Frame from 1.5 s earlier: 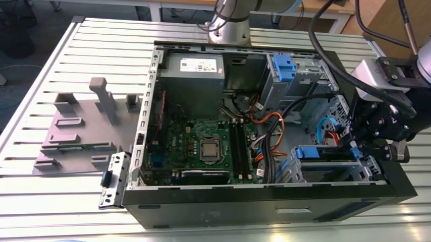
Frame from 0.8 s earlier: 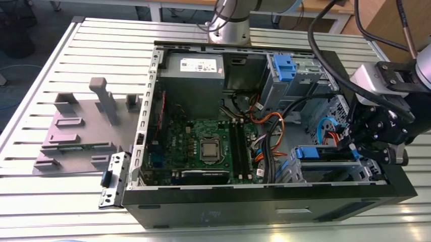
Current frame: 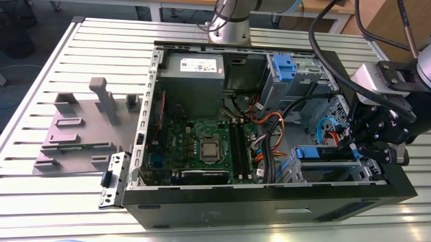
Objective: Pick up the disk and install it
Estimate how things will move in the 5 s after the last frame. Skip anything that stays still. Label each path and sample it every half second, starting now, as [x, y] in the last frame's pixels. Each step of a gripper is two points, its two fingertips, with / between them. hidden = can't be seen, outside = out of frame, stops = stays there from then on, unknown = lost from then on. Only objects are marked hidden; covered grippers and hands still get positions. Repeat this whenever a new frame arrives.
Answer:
gripper: [345, 147]/[346, 147] [348, 144]/[348, 145] [353, 140]/[353, 140] [358, 135]/[358, 135] [361, 132]/[361, 132] [363, 130]/[363, 131] [364, 129]/[364, 129] [366, 127]/[366, 128] [367, 126]/[367, 126] stops

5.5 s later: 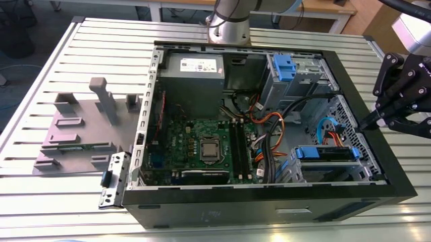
gripper: [368, 125]/[368, 125] [367, 123]/[369, 127] [365, 118]/[371, 132] [365, 116]/[372, 134] [365, 116]/[372, 134] [363, 117]/[370, 136] [362, 117]/[369, 136] [362, 118]/[369, 136] [360, 120]/[367, 138] stops

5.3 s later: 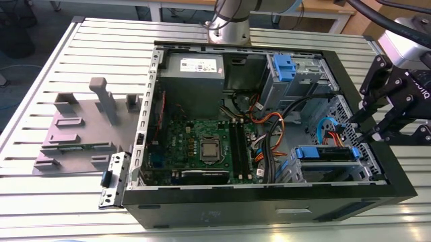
gripper: [356, 121]/[365, 139] [354, 123]/[363, 140] [353, 124]/[361, 142] [353, 124]/[361, 141] [353, 123]/[360, 141] [351, 122]/[359, 139] [347, 120]/[355, 137] [344, 117]/[351, 134] [341, 117]/[348, 134] [339, 119]/[346, 136] [339, 121]/[345, 137]

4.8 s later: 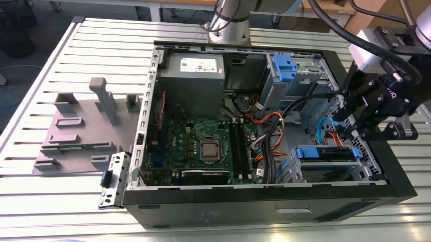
gripper: [339, 120]/[346, 136] [338, 121]/[345, 137] [338, 122]/[345, 138] [338, 122]/[344, 138] [338, 123]/[344, 137] [340, 127]/[342, 132] [340, 128]/[341, 132] [340, 128]/[341, 132] [339, 129]/[340, 133] [338, 132]/[339, 135] [337, 134]/[339, 138]

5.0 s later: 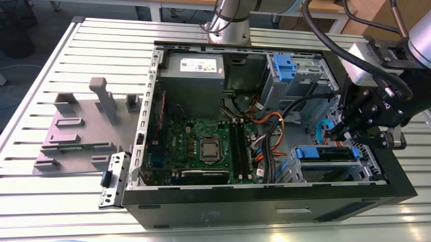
gripper: [337, 134]/[339, 138] [337, 136]/[338, 140] [336, 138]/[338, 141] [336, 139]/[337, 143] [336, 141]/[337, 144] [335, 142]/[337, 146] [335, 143]/[337, 147] stops

